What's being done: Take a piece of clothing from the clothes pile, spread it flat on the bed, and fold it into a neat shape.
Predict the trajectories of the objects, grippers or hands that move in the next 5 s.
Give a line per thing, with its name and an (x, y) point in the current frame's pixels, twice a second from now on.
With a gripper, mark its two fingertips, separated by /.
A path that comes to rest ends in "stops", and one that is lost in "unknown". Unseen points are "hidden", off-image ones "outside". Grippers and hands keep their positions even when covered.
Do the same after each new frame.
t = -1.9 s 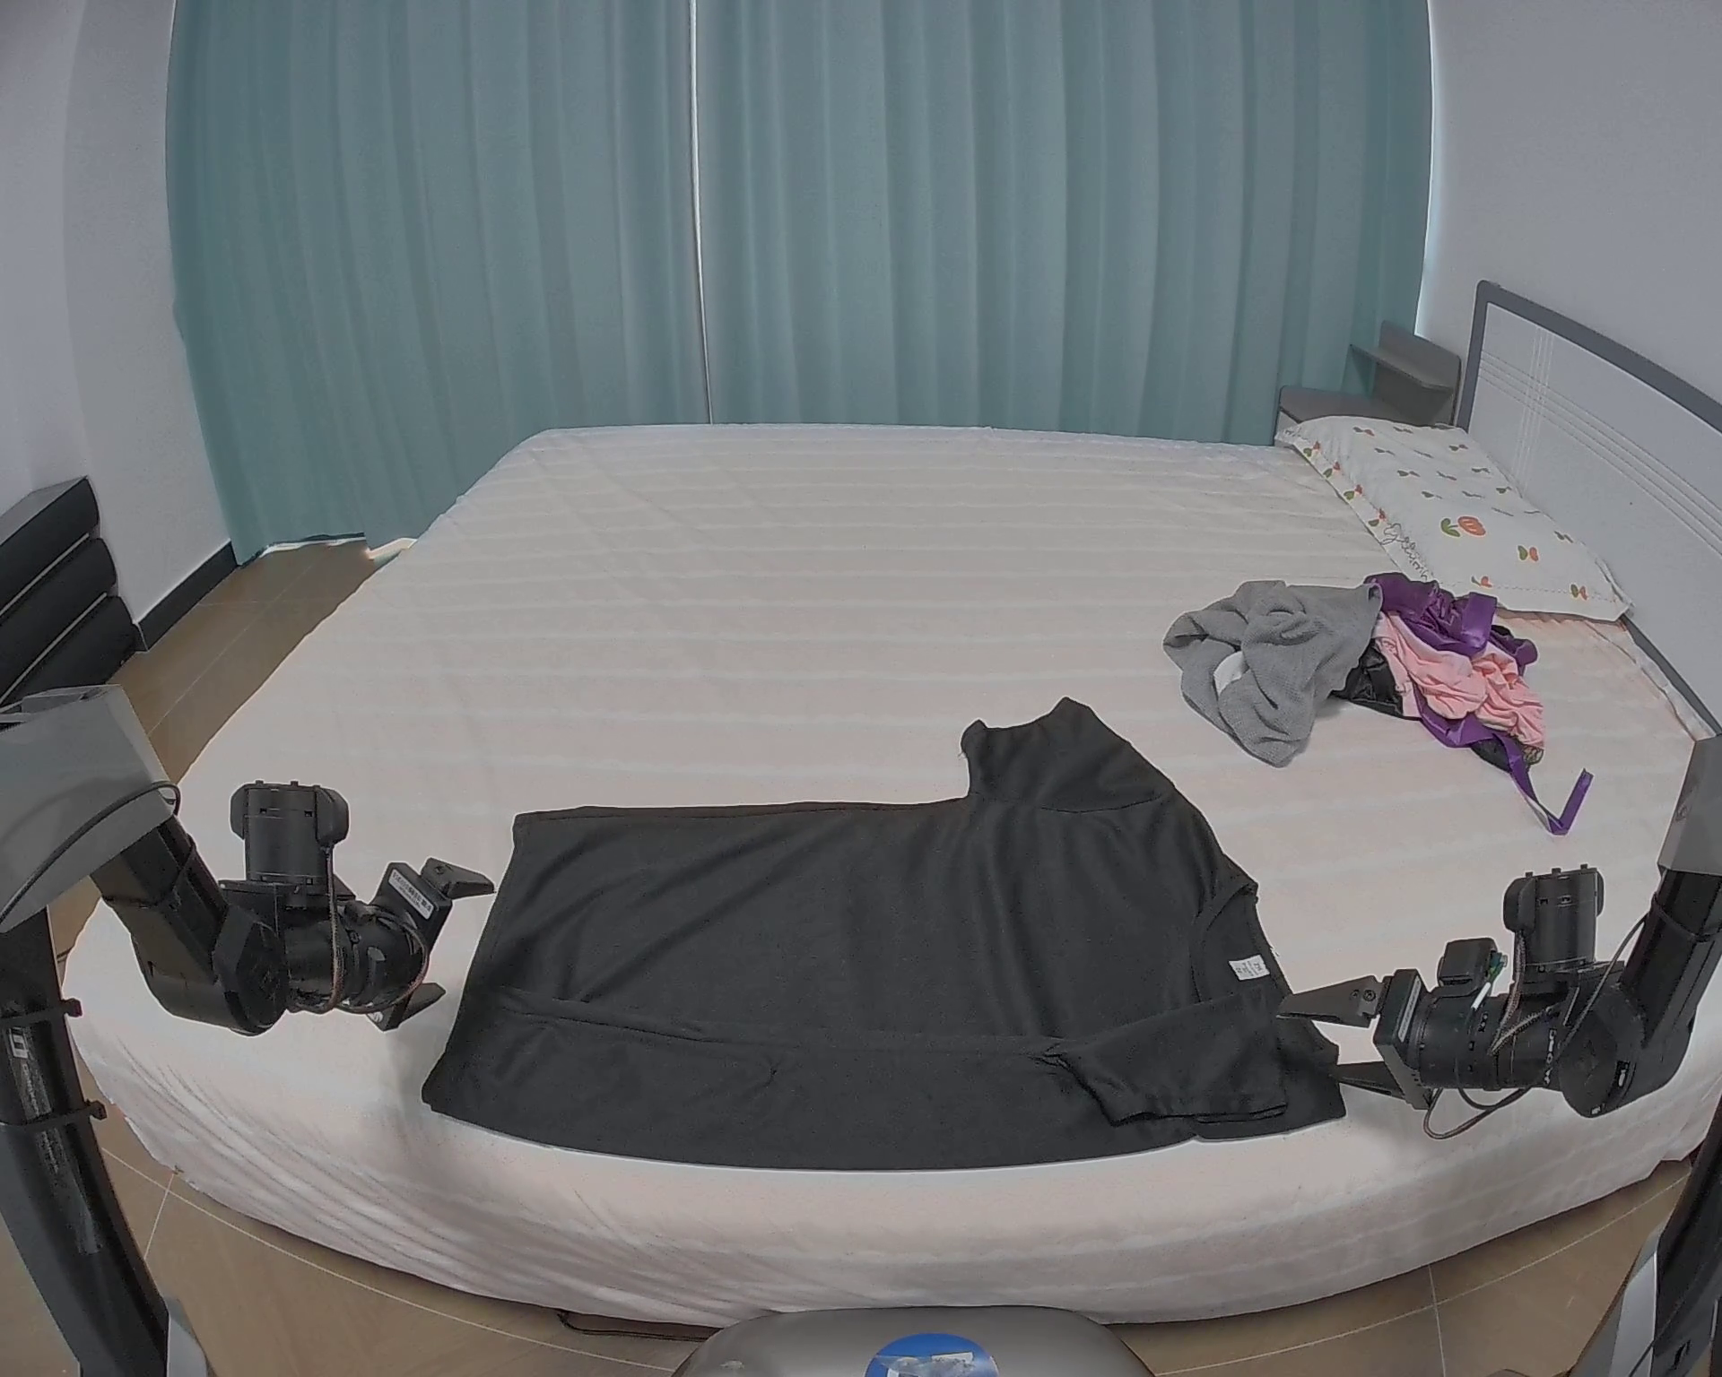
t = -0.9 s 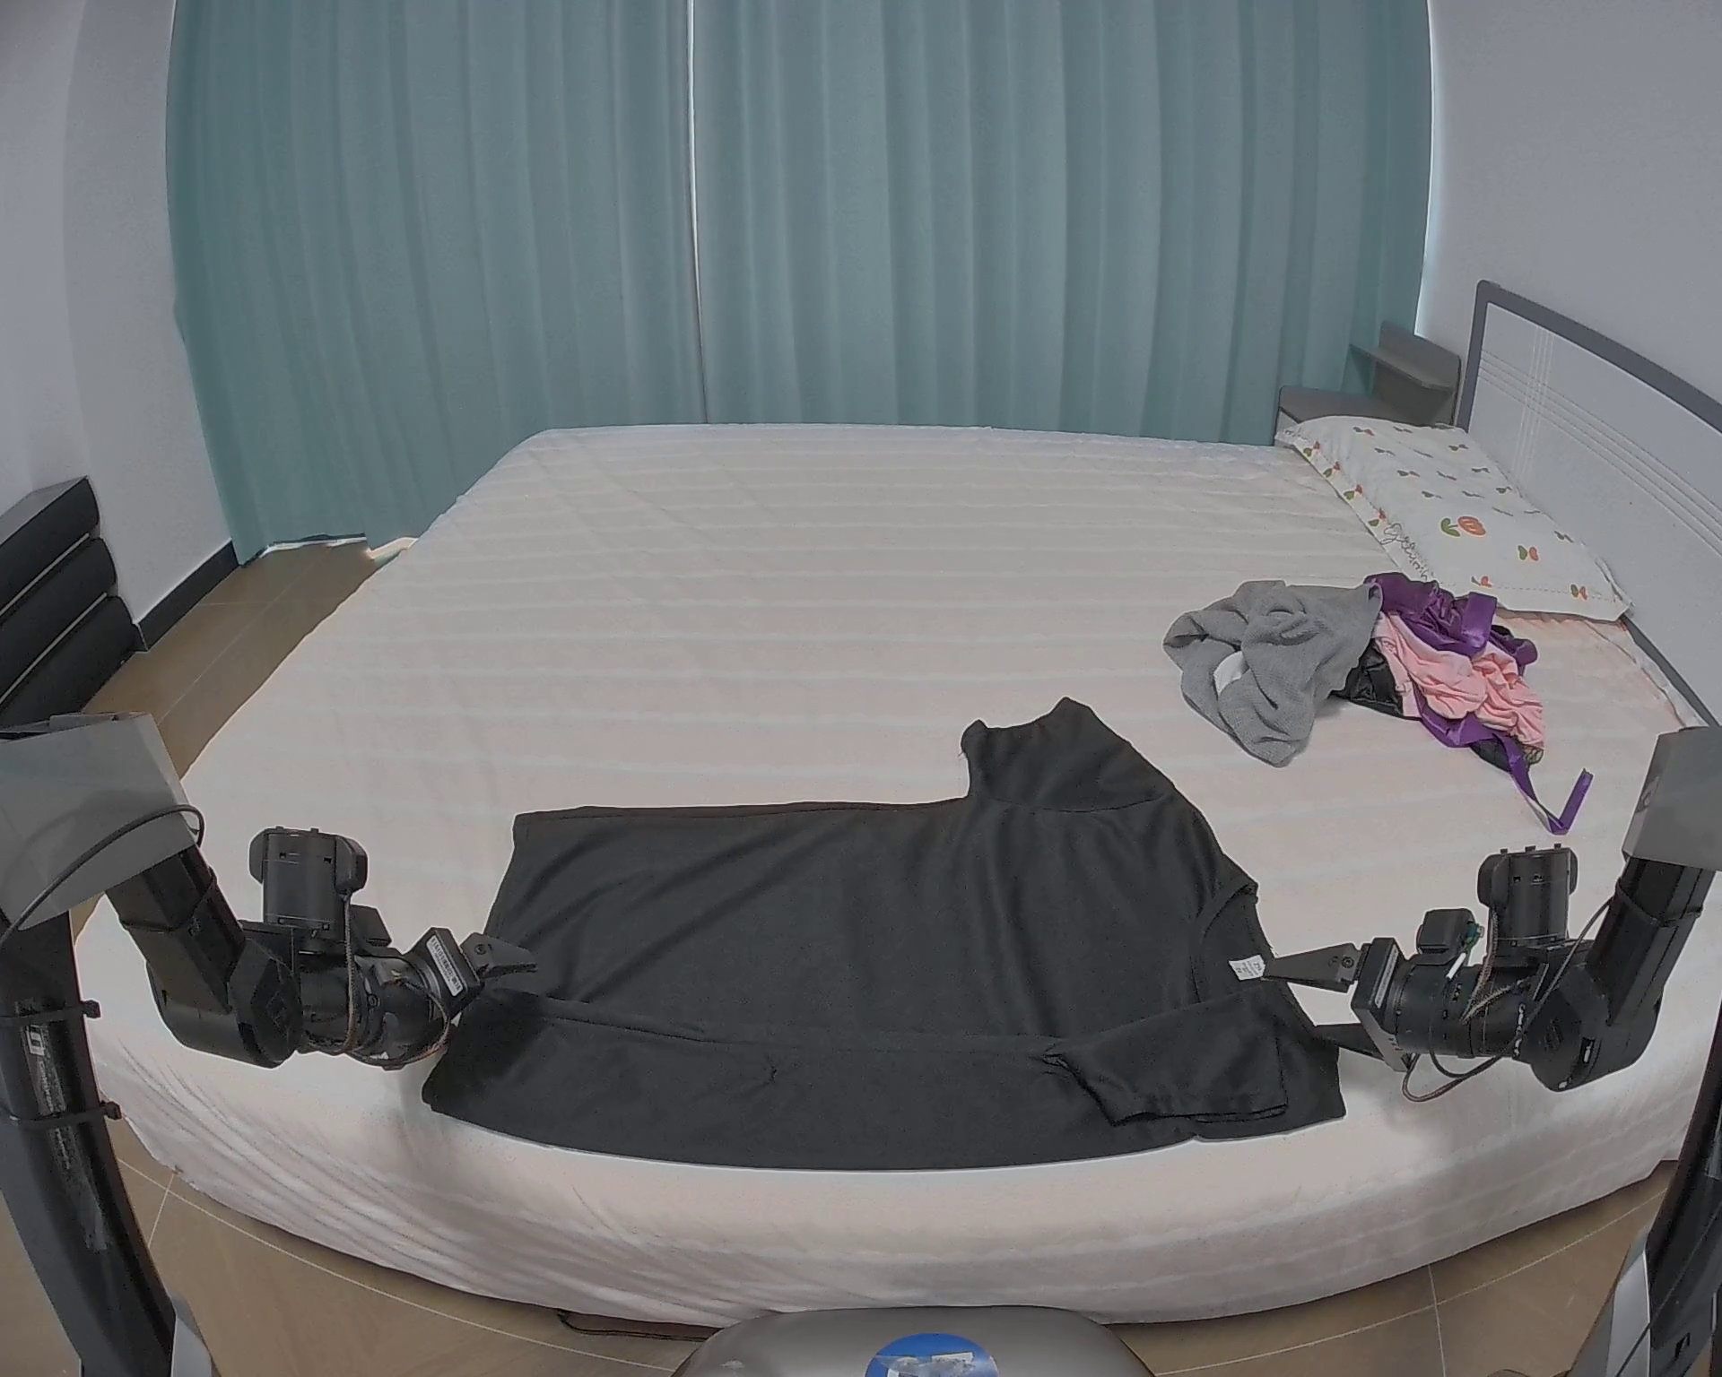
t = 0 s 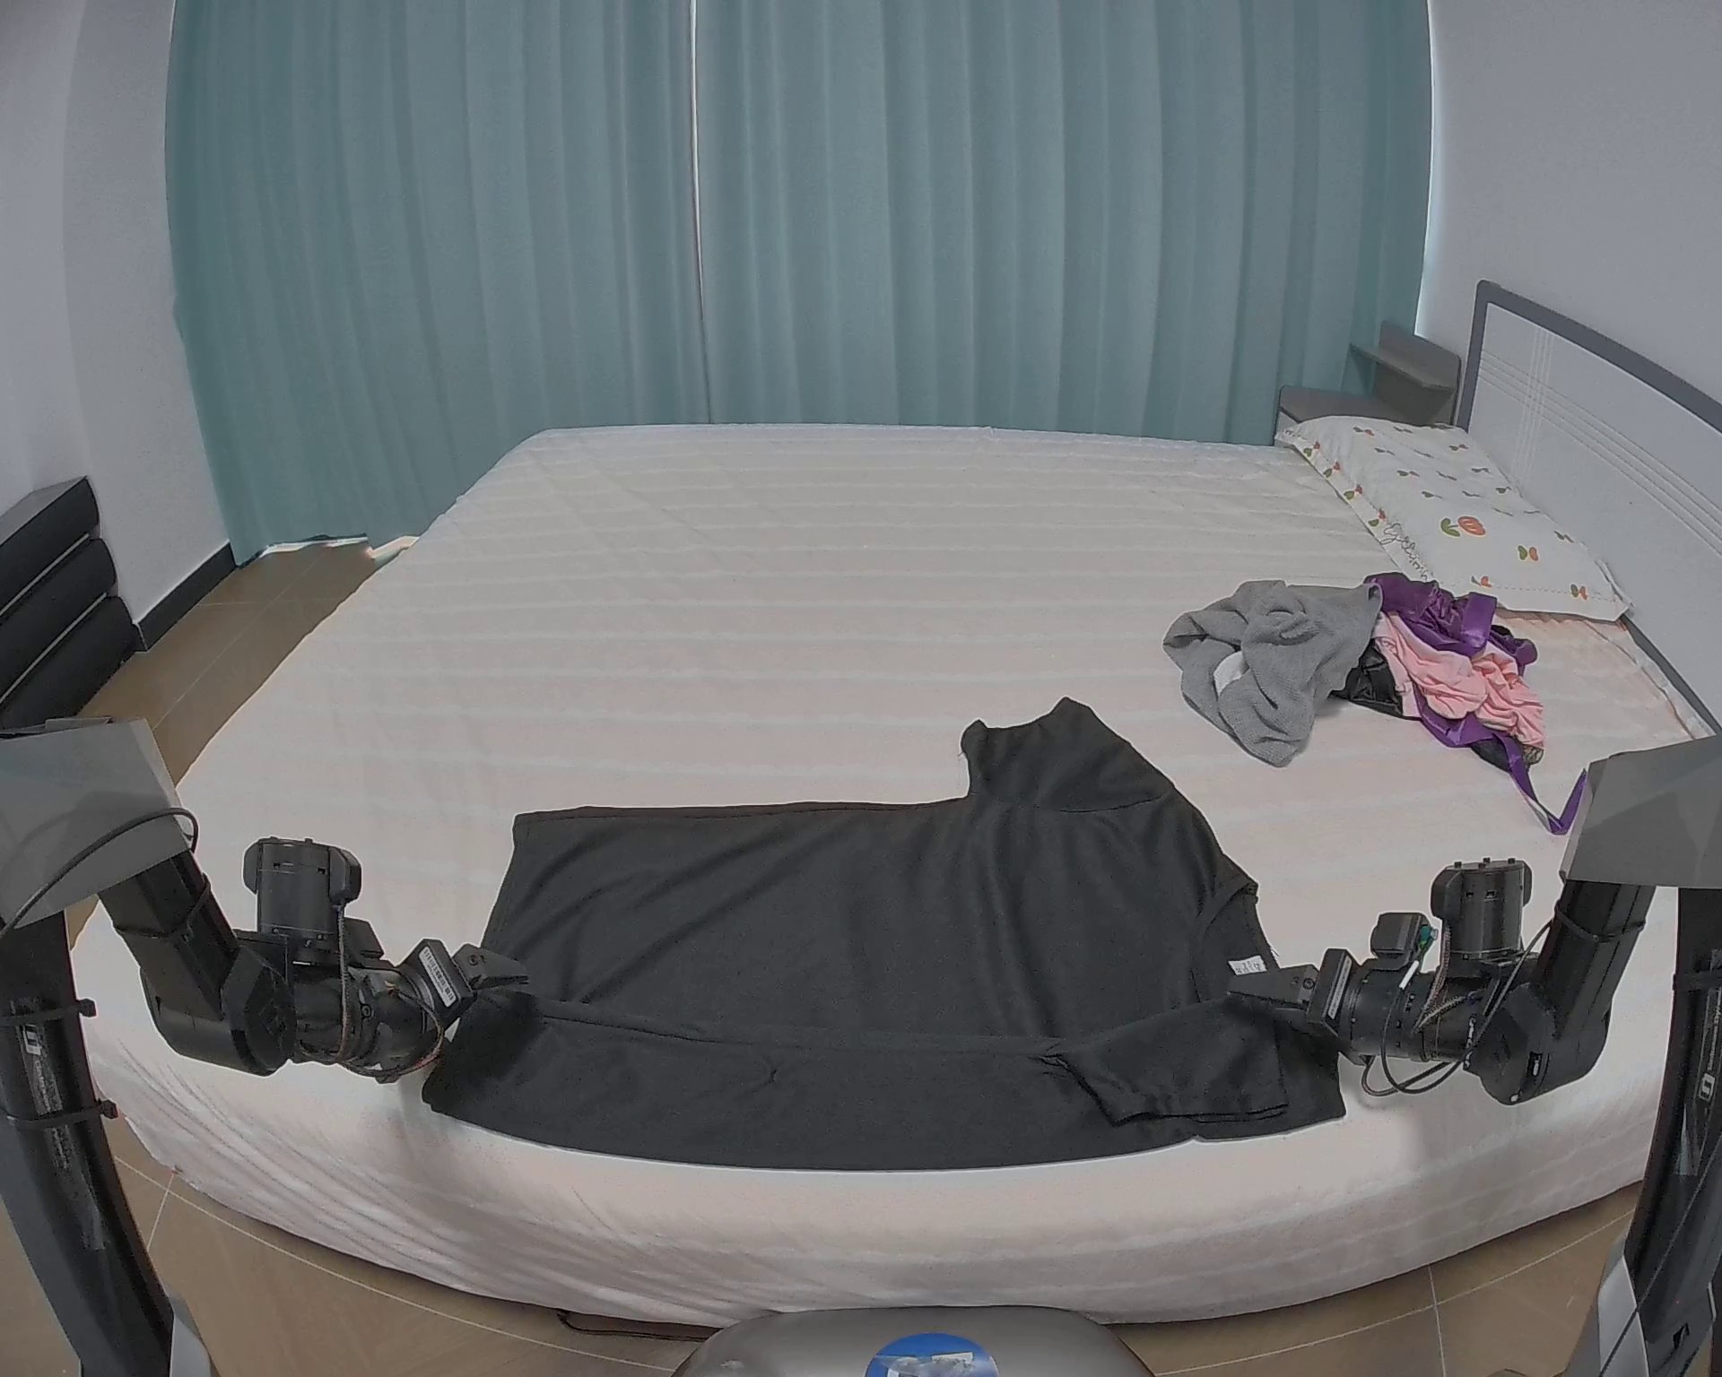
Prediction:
robot's left gripper: (449, 1049)/(521, 980) (447, 1041)/(515, 966) (434, 995)/(497, 912) (468, 1001)/(535, 925) (473, 1019)/(541, 944) (485, 1006)/(489, 1001) (459, 991)/(463, 986) (426, 1008)/(431, 1003) (403, 1022)/(407, 1017) (394, 1042)/(398, 1037) (426, 1020)/(430, 1015)
robot's right gripper: (1235, 979)/(1273, 1011) (1263, 994)/(1266, 996) (1263, 1000)/(1266, 1002) (1261, 1001)/(1264, 1003) (1261, 1002)/(1264, 1004) (1264, 998)/(1267, 1000) (1286, 982)/(1289, 984) (1326, 983)/(1329, 985) (1346, 996)/(1348, 998) (1352, 1011)/(1354, 1013) (1319, 989)/(1322, 990)

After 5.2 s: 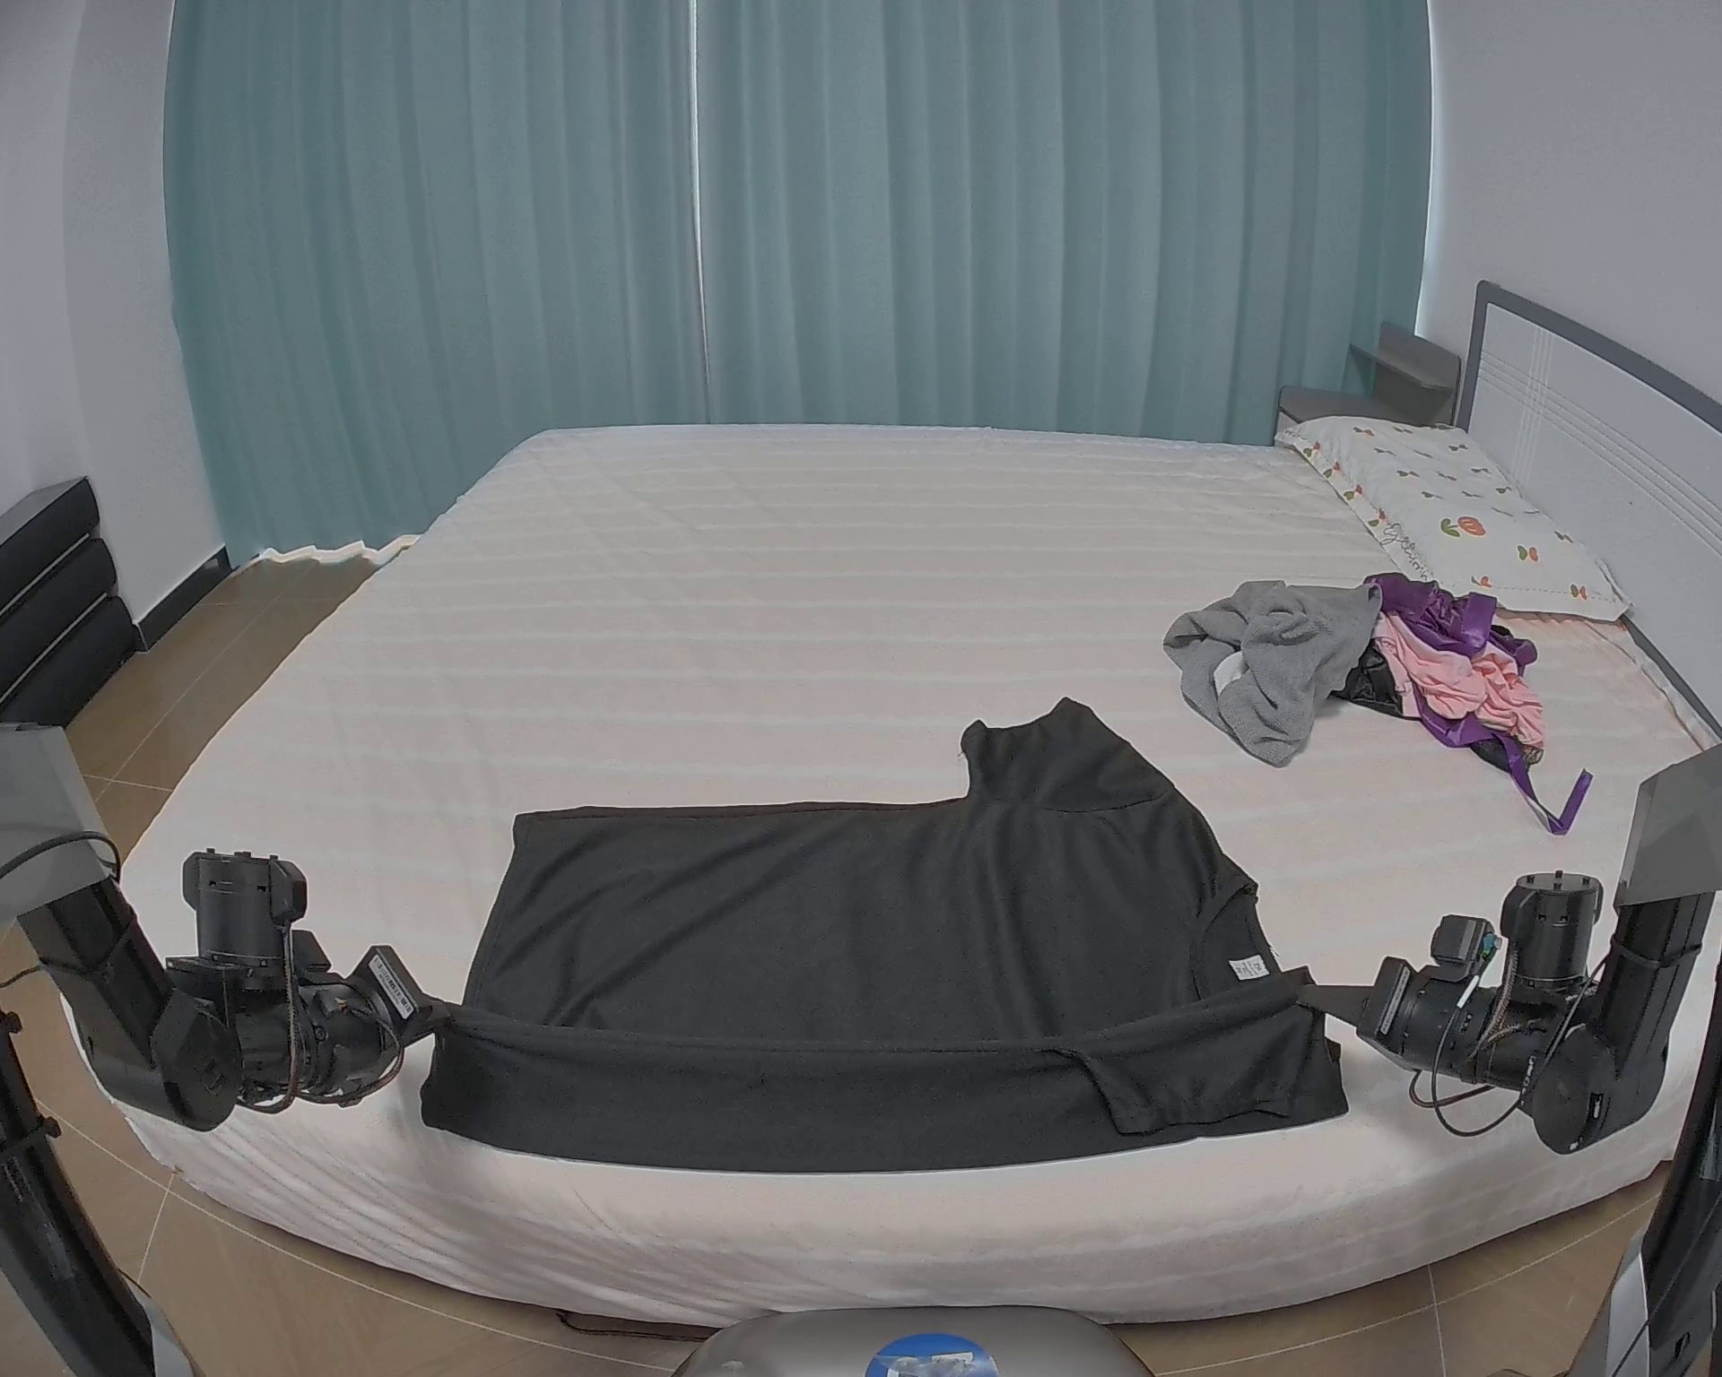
black T-shirt: (901, 971) (901, 970) (901, 969) (901, 974) (901, 997) (902, 1003) (904, 1003) (906, 1003) (909, 1006) (918, 1022) (927, 1037)
robot's left gripper: (439, 1022)/(443, 1017) (460, 1024)/(465, 1019) (433, 1065)/(498, 988) (399, 1063)/(457, 981) (390, 1061)/(446, 979) (390, 1052)/(443, 966) (389, 1049)/(442, 962) (389, 1045)/(441, 957) (390, 1049)/(441, 961) (393, 1050)/(446, 962) (421, 1011)/(477, 924)
robot's right gripper: (1307, 990)/(1310, 992) (1287, 979)/(1290, 982) (1261, 964)/(1311, 1002) (1302, 925)/(1341, 987) stops

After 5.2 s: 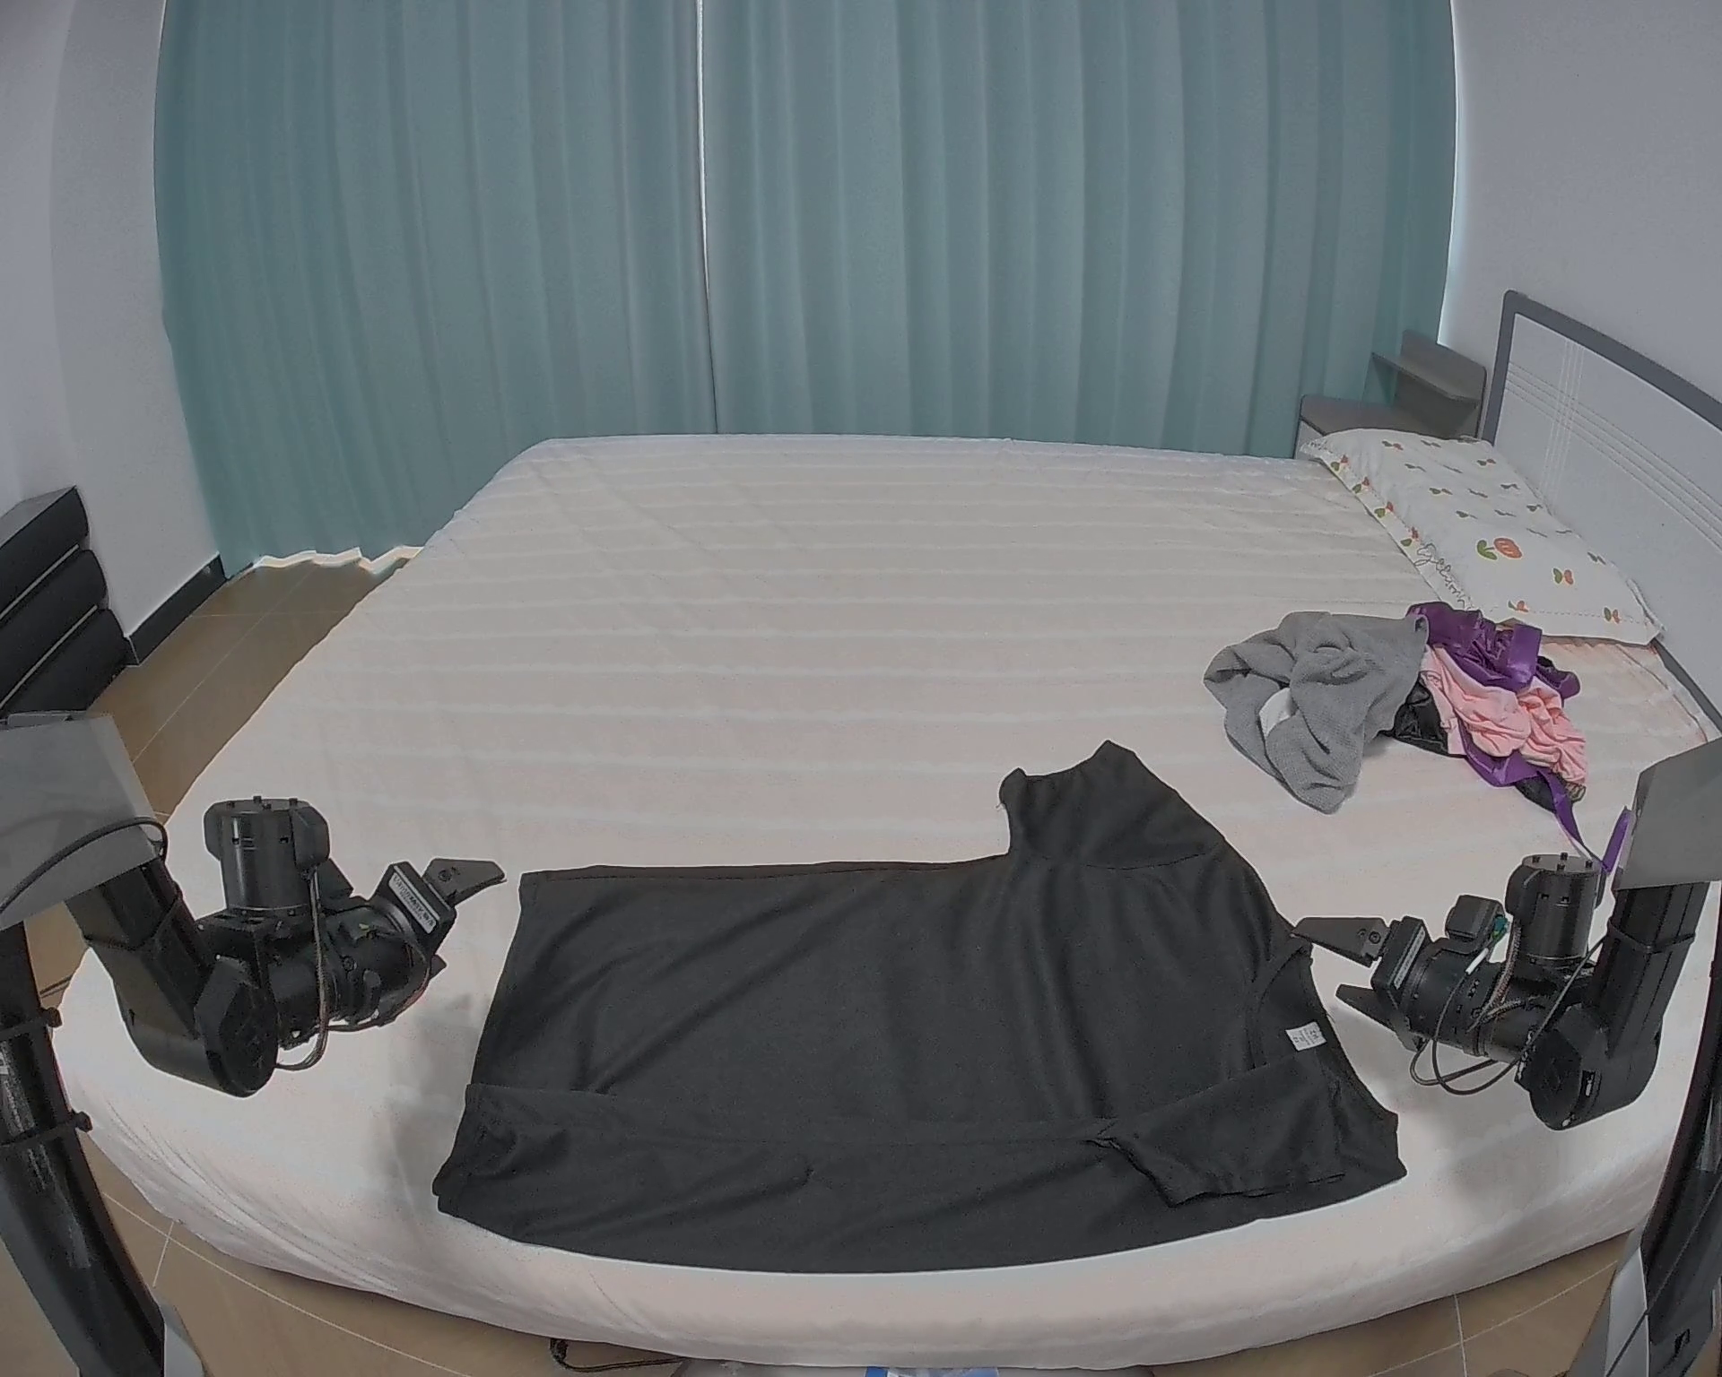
robot's left gripper: (441, 963)/(497, 877) (492, 894)/(554, 821) (518, 900)/(581, 833) (535, 873)/(539, 870) (511, 846)/(515, 842) (511, 848)/(515, 844) (513, 851)/(517, 847) (511, 849)/(514, 845) (501, 847)/(505, 843) (479, 823)/(483, 819) (476, 811)/(480, 807)
robot's right gripper: (1302, 924)/(1342, 986) (1299, 927)/(1339, 989) (1294, 929)/(1334, 990) (1291, 924)/(1332, 985) (1241, 861)/(1289, 920) (1199, 774)/(1259, 832) (1157, 789)/(1221, 831) (1191, 812)/(1195, 814) (1230, 790)/(1233, 793) (1256, 759)/(1259, 762) (1283, 756)/(1286, 759)

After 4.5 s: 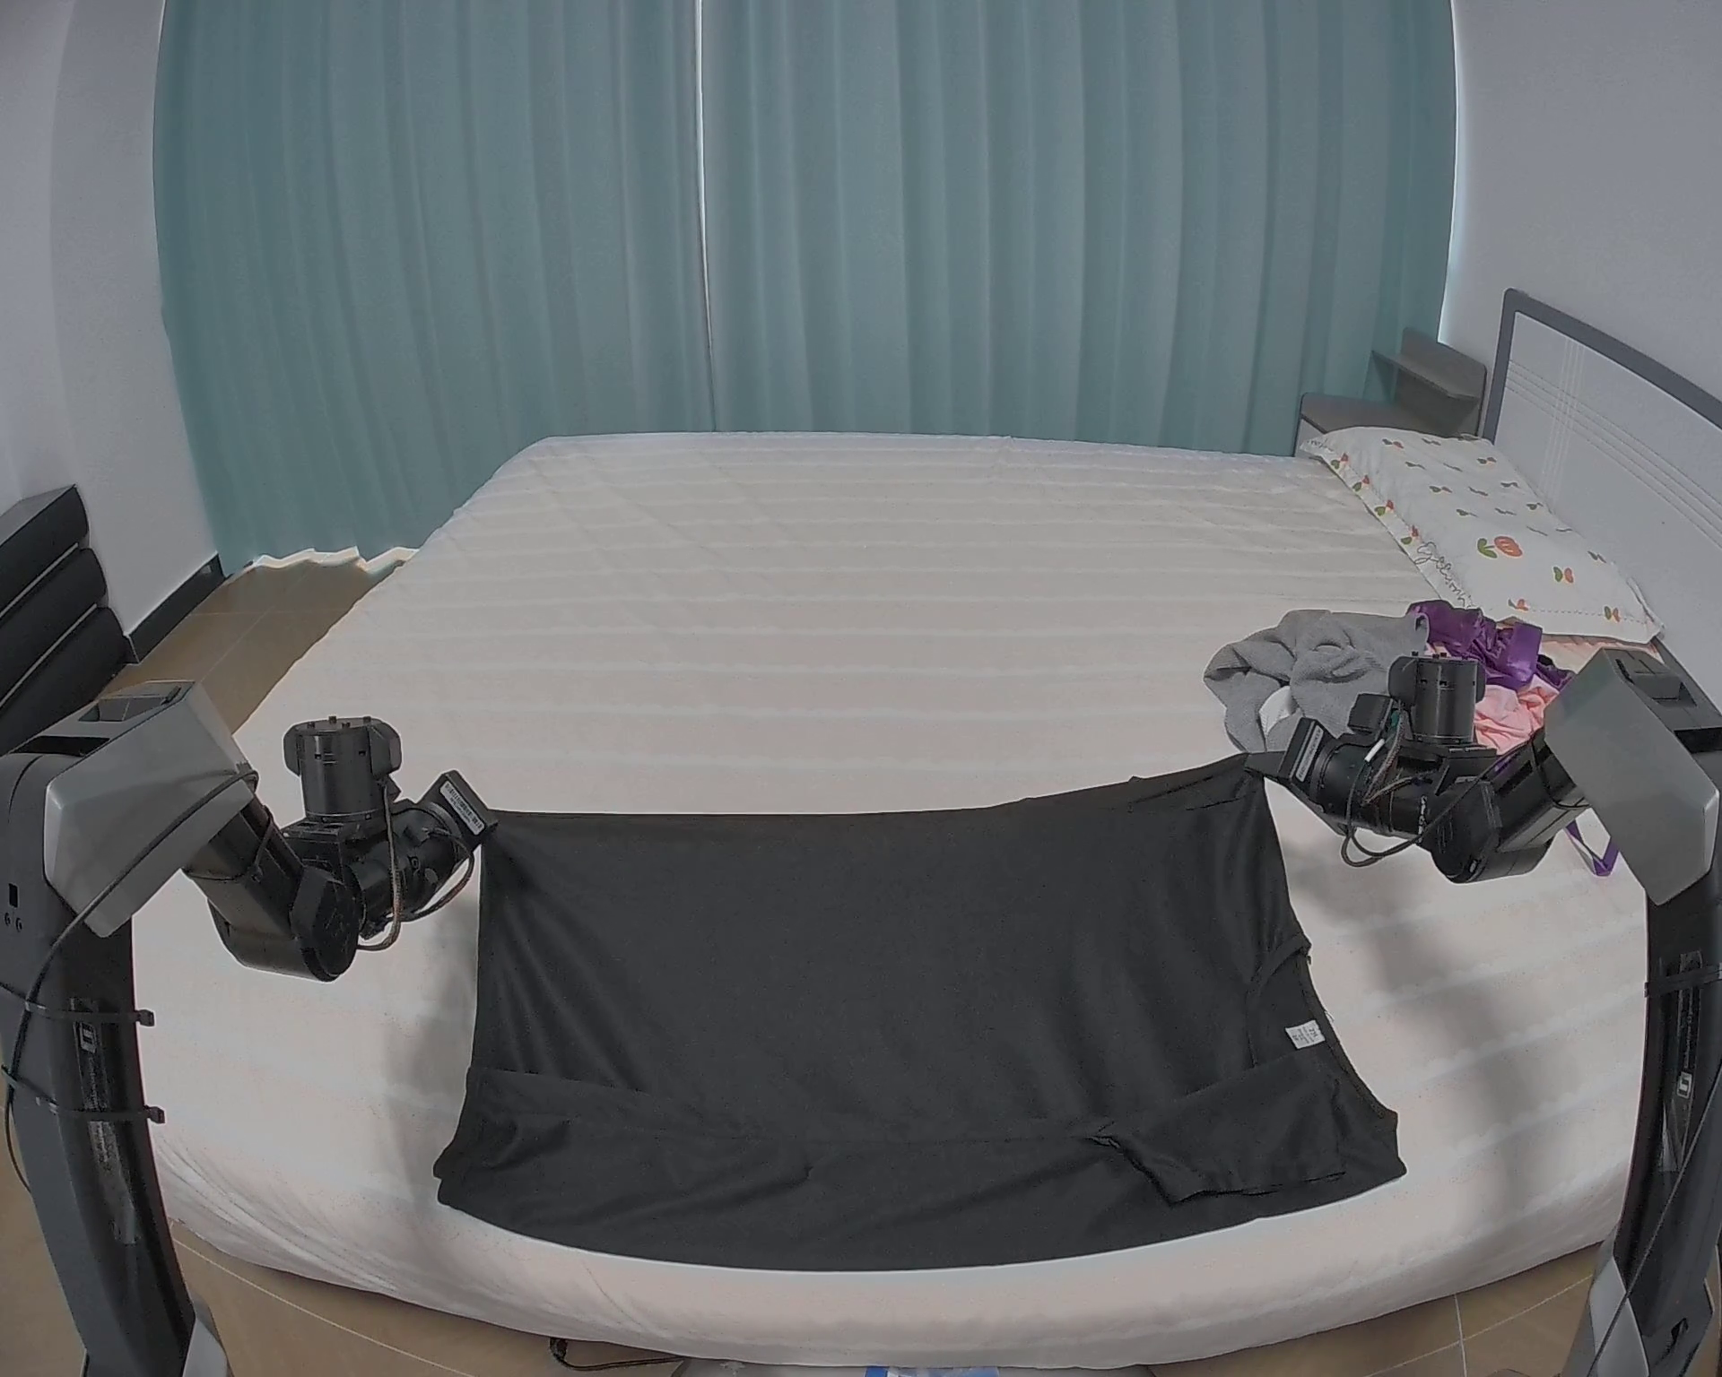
black T-shirt: (909, 1022) (909, 1017) (909, 1023) (910, 1056) (913, 1091) stops
robot's left gripper: (479, 823)/(483, 819) (476, 811)/(480, 807) (463, 818)/(467, 814) (449, 885)/(453, 881) (449, 958)/(453, 956) (461, 1017)/(465, 1014) (419, 1040)/(505, 990) (434, 961)/(510, 896) (500, 951)/(532, 926) (492, 936)/(496, 932) (489, 934)/(492, 930)
robot's right gripper: (1256, 759)/(1259, 762) (1283, 756)/(1286, 759) (1289, 770)/(1292, 772) (1323, 860)/(1326, 863) (1317, 968)/(1320, 970) (1313, 1007)/(1316, 1009) (1289, 960)/(1348, 1003) (1292, 896)/(1344, 958) (1291, 888)/(1339, 956) (1275, 886)/(1330, 949) (1277, 913)/(1302, 941)

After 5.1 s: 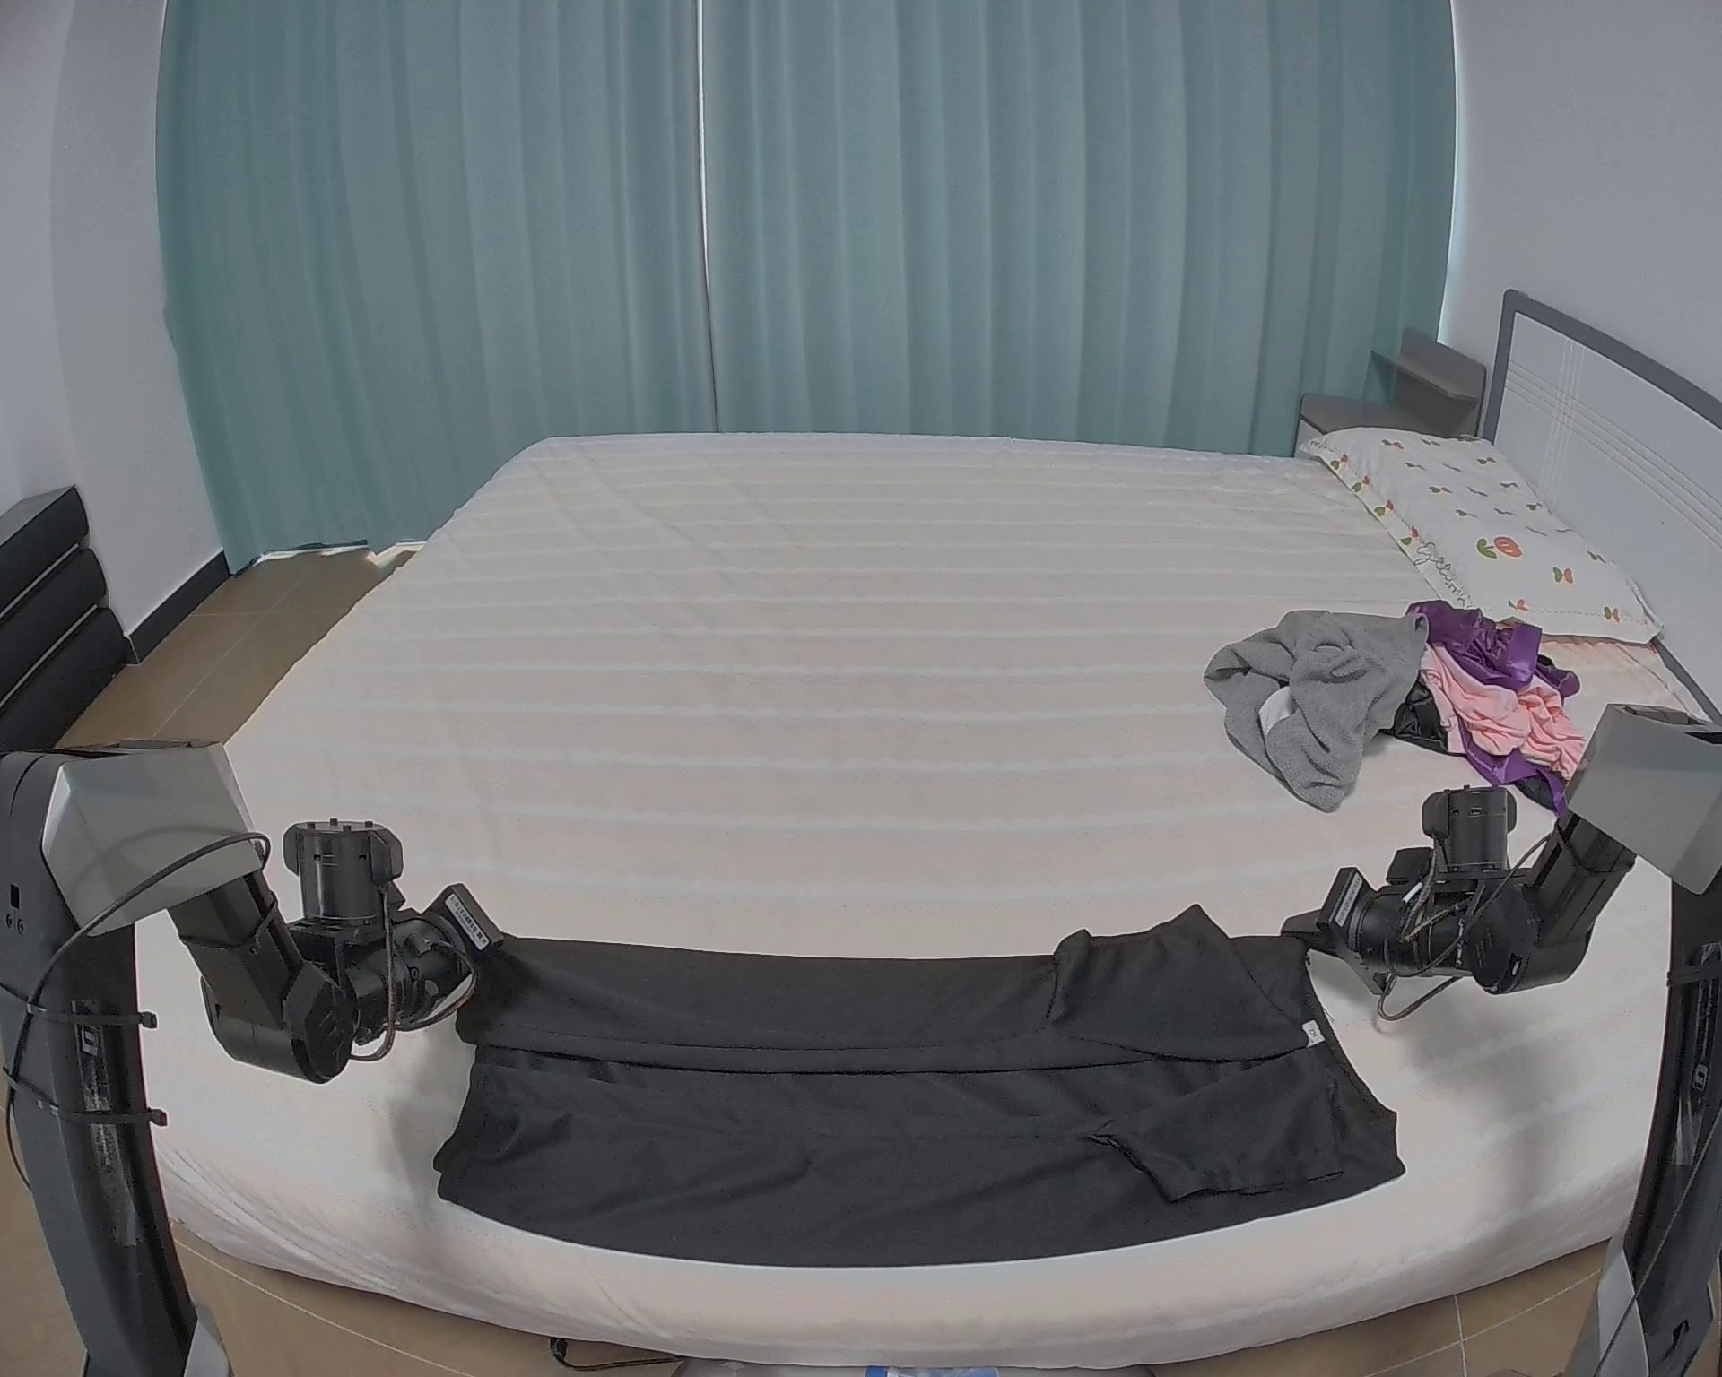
black T-shirt: (915, 1095) (915, 1095) (915, 1095) (915, 1095) (915, 1095) (915, 1095) (915, 1095) (915, 1095) (914, 1091) (912, 1087) (910, 1056)
robot's left gripper: (489, 937)/(493, 933) (490, 944)/(494, 940) (463, 973)/(525, 911) (458, 1017)/(523, 941) (446, 1037)/(517, 964) (455, 1046)/(520, 987) (479, 1003)/(483, 999) (479, 996)/(483, 992) (477, 992)/(481, 988) (466, 936)/(470, 932) (457, 827)/(461, 823)
robot's right gripper: (1286, 923)/(1293, 932) (1303, 900)/(1306, 903) (1282, 875)/(1327, 936) (1291, 882)/(1338, 954) (1302, 890)/(1349, 962) (1284, 910)/(1340, 979) (1254, 949)/(1320, 1015) (1235, 965)/(1305, 1026) (1278, 993)/(1282, 997) (1288, 930)/(1292, 934) (1297, 837)/(1300, 841)

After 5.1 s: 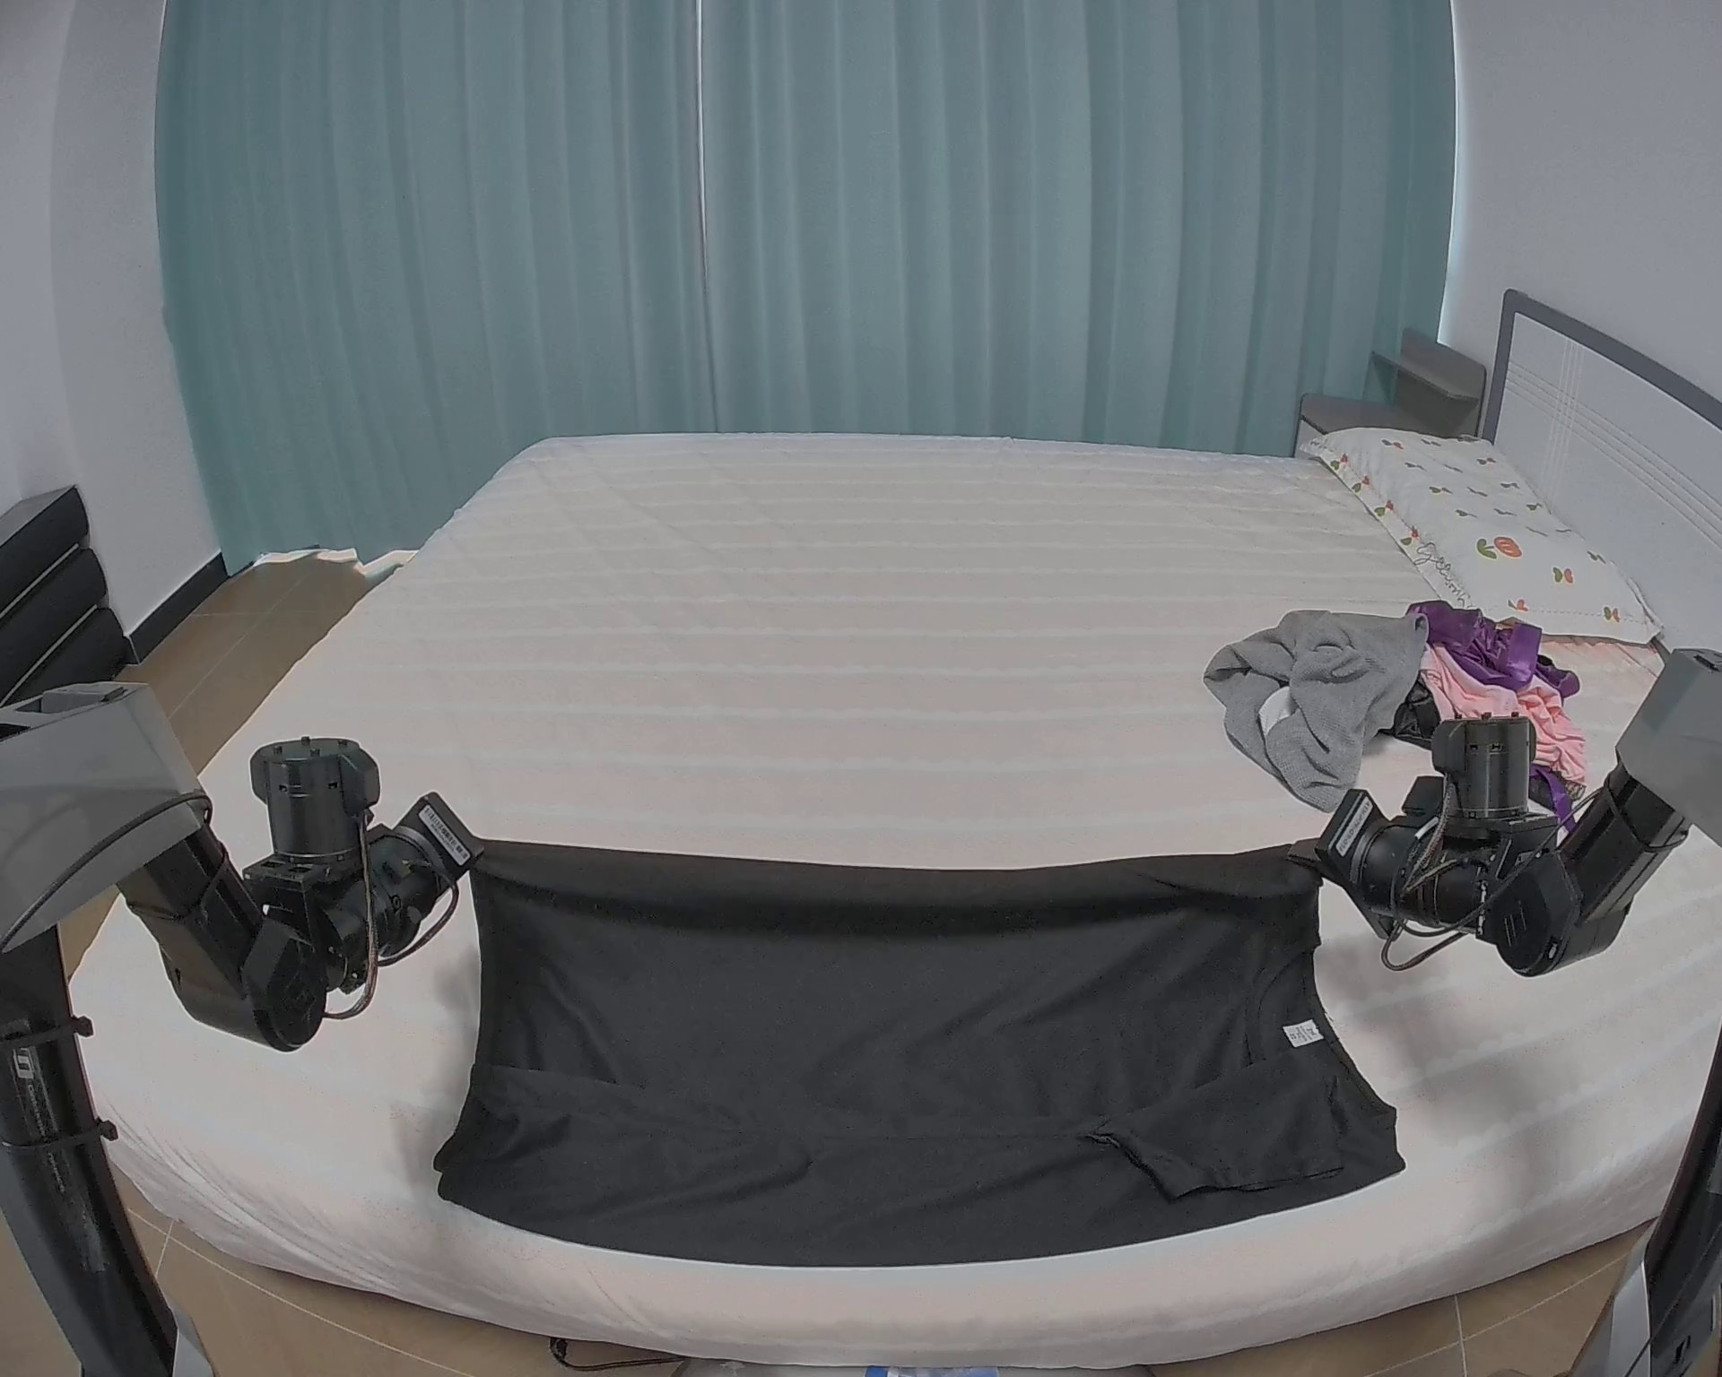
black T-shirt: (909, 1049) (915, 1092) stops
robot's left gripper: (457, 844)/(461, 840) (457, 961)/(462, 958) (472, 1049)/(477, 1046) (463, 1054)/(483, 1043) (432, 1070)/(510, 1001) (419, 1080)/(491, 1007) (415, 1084)/(486, 1011) (414, 1072)/(482, 995) (434, 995)/(497, 912) (480, 978)/(536, 912) (489, 959)/(493, 955)
robot's right gripper: (1299, 849)/(1302, 853) (1307, 953)/(1312, 956) (1307, 1014)/(1312, 1016) (1277, 983)/(1347, 1024) (1251, 929)/(1316, 971) (1227, 977)/(1280, 1001) (1284, 1013)/(1287, 1014) (1300, 1027)/(1304, 1028) (1273, 1027)/(1331, 1047) (1305, 943)/(1369, 984) (1282, 931)/(1345, 976)

